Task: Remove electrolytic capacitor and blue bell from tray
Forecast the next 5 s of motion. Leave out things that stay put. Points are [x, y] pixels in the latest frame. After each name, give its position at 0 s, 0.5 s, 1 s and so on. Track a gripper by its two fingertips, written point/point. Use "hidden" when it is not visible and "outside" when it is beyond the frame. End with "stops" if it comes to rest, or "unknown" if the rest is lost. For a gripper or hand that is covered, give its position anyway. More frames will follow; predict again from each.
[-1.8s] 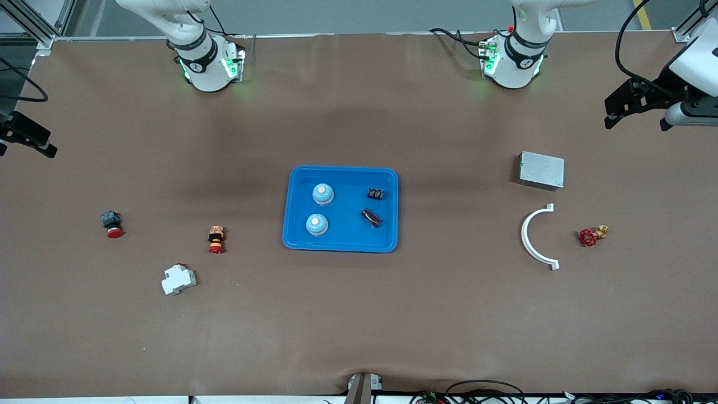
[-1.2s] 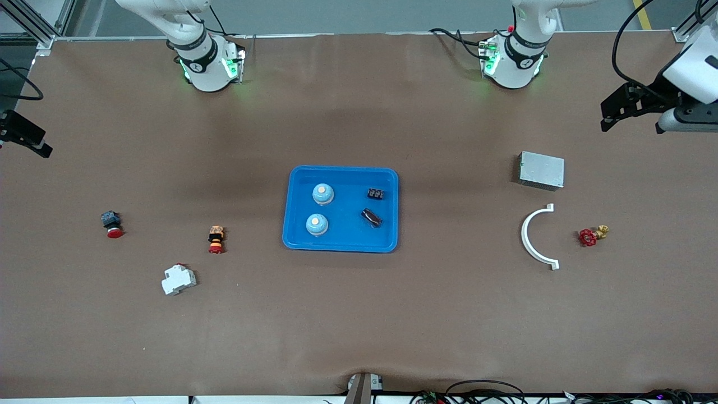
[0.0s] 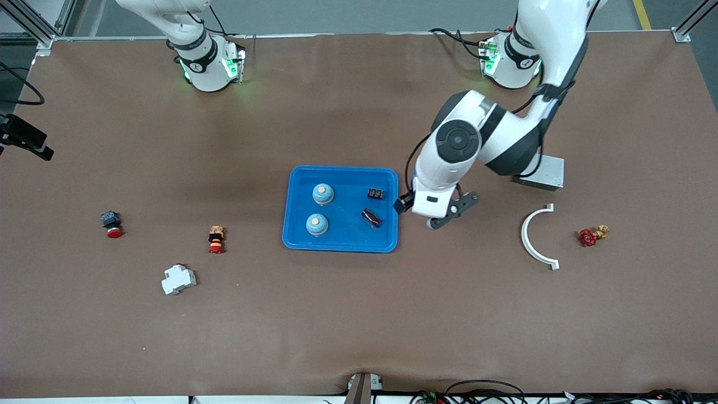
black electrolytic capacitor: [376, 194] hidden hidden hidden hidden hidden hidden hidden hidden hidden [497, 236]
robot's left gripper: [404, 208]/[432, 190] [378, 209]/[398, 187] [371, 208]/[383, 187] [369, 199]/[377, 180] [373, 196]/[378, 185] [390, 208]/[394, 198] [443, 209]/[447, 198] [488, 217]/[494, 207] [495, 233]/[500, 224] [497, 238]/[505, 223] [466, 250]/[477, 223]
robot's right gripper: [4, 154]/[50, 157] [18, 159]/[63, 161] [115, 170]/[150, 178] [213, 181]/[243, 193] [271, 193]/[297, 207] [292, 203]/[316, 217] [302, 212]/[325, 227] [304, 214]/[326, 229] [305, 216]/[328, 231] [310, 221]/[326, 231] [310, 220]/[326, 230]

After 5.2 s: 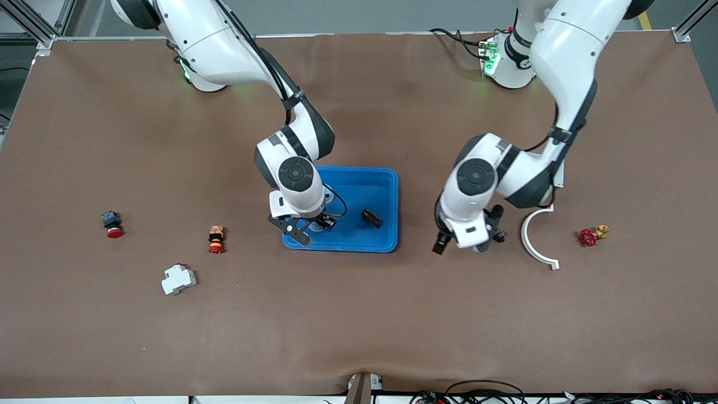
blue bell: [316, 222] hidden [196, 217] [177, 209] [167, 206] [169, 208] stops
robot's left gripper: [441, 248]/[453, 220] [394, 245]/[409, 220] [361, 234]/[375, 216] [363, 229]/[375, 213] [367, 225]/[373, 217] [381, 231]/[387, 222] [412, 238]/[418, 228] [455, 237]/[462, 228] [489, 235]/[496, 226] [506, 234]/[513, 225] [529, 232]/[537, 223]
robot's right gripper: [309, 215]/[325, 226] [279, 217]/[299, 225] [206, 217]/[228, 221] [160, 206]/[182, 207] [157, 201]/[176, 201] [154, 205]/[173, 205] [160, 211]/[179, 210] [161, 212]/[179, 211] [154, 213]/[182, 212] [151, 218]/[179, 216] [158, 208]/[187, 210]

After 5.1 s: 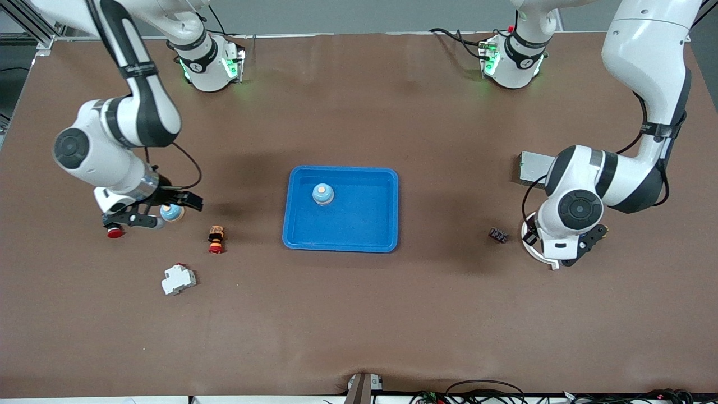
blue bell: [323, 194] [323, 194] [323, 194] [323, 194] [323, 194] [323, 194] [323, 194] [323, 195] [323, 197] [311, 204] [280, 215]
robot's left gripper: [535, 231]/[543, 223] [551, 231]/[560, 224] [556, 234]/[565, 227] [557, 239]/[566, 231] [553, 246]/[578, 227] [546, 248]/[572, 228] [562, 245]/[593, 224] [586, 234]/[623, 213] [599, 218]/[642, 201] [594, 197]/[638, 183] [582, 185]/[628, 173]
robot's right gripper: [171, 204]/[200, 208] [236, 186]/[264, 197] [288, 177]/[313, 192] [308, 185]/[331, 199] [311, 184]/[335, 197] [312, 185]/[335, 198] [312, 186]/[335, 199] [317, 189]/[333, 198] [317, 189]/[333, 199] [317, 195]/[333, 205] [271, 209]/[289, 217]

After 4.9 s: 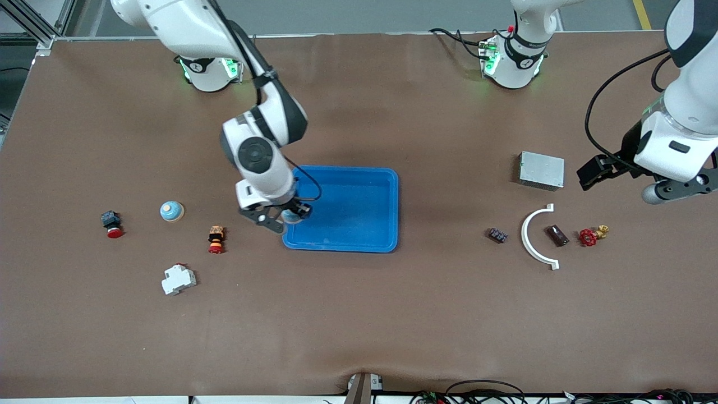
blue bell: [293, 213] [217, 224] [150, 232] [131, 241] [128, 249] [125, 252] stops
robot's left gripper: [585, 186]/[630, 174] [599, 176]/[647, 165] [621, 158]/[672, 150] [625, 147]/[676, 139] [625, 145]/[674, 138] [625, 140]/[675, 133] [621, 137]/[670, 130] [617, 135]/[667, 129] [617, 135]/[666, 128] [617, 134]/[666, 128] [609, 132]/[659, 127]
robot's right gripper: [282, 207]/[300, 216] [207, 219]/[228, 224] [140, 230]/[162, 231] [120, 242]/[141, 239] [118, 252]/[138, 248] [111, 253]/[131, 248] [109, 255]/[129, 250] [110, 256]/[130, 252] [111, 257]/[130, 252] [112, 257]/[131, 252] [102, 256]/[131, 250]

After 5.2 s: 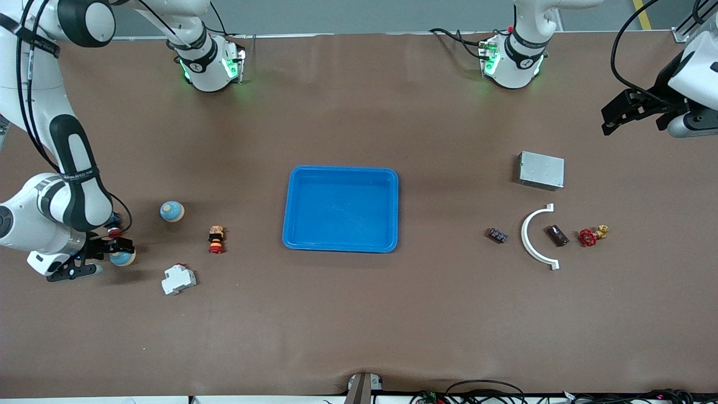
robot's right gripper: [102, 256]/[131, 251] [101, 259]/[130, 252] [99, 259]/[127, 254] [97, 255]/[127, 252] [86, 237]/[120, 237] [42, 215]/[85, 213] [30, 199]/[74, 196] [30, 185]/[75, 184] [31, 176]/[75, 175] [31, 161]/[75, 161] [28, 153]/[73, 153]

